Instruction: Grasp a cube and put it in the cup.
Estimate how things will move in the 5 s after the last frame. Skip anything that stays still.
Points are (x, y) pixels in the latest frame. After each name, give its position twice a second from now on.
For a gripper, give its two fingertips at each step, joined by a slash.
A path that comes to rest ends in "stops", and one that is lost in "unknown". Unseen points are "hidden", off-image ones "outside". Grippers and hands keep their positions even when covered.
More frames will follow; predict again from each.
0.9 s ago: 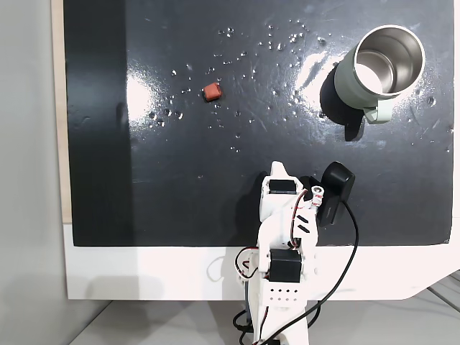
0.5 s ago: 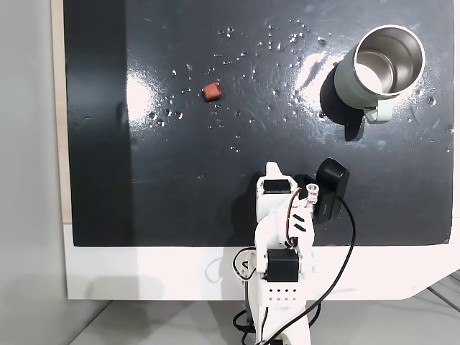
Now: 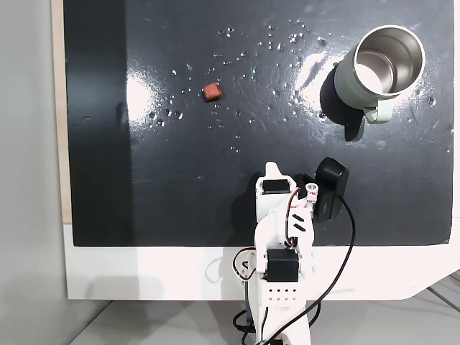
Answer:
gripper: (275, 167)/(275, 167) (264, 156)/(264, 156) (248, 127)/(248, 127) (221, 116)/(221, 116) (222, 105)/(222, 105) (230, 92)/(230, 92) (215, 92)/(215, 92) (221, 92)/(215, 71) (223, 98)/(216, 75) (224, 102)/(218, 83) (220, 103)/(218, 97)

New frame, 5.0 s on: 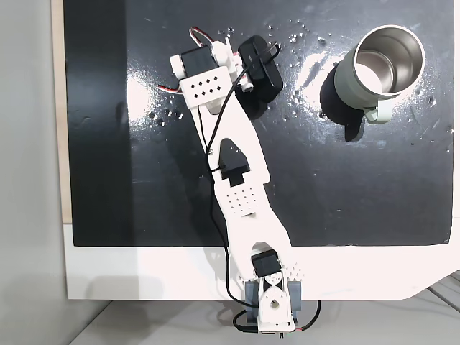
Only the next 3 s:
gripper: (220, 103)/(218, 97) (216, 92)/(213, 87) (257, 75)/(256, 67) (333, 65)/(334, 57) (389, 62)/(392, 54) (394, 78)/(396, 71) (395, 79)/(404, 56)

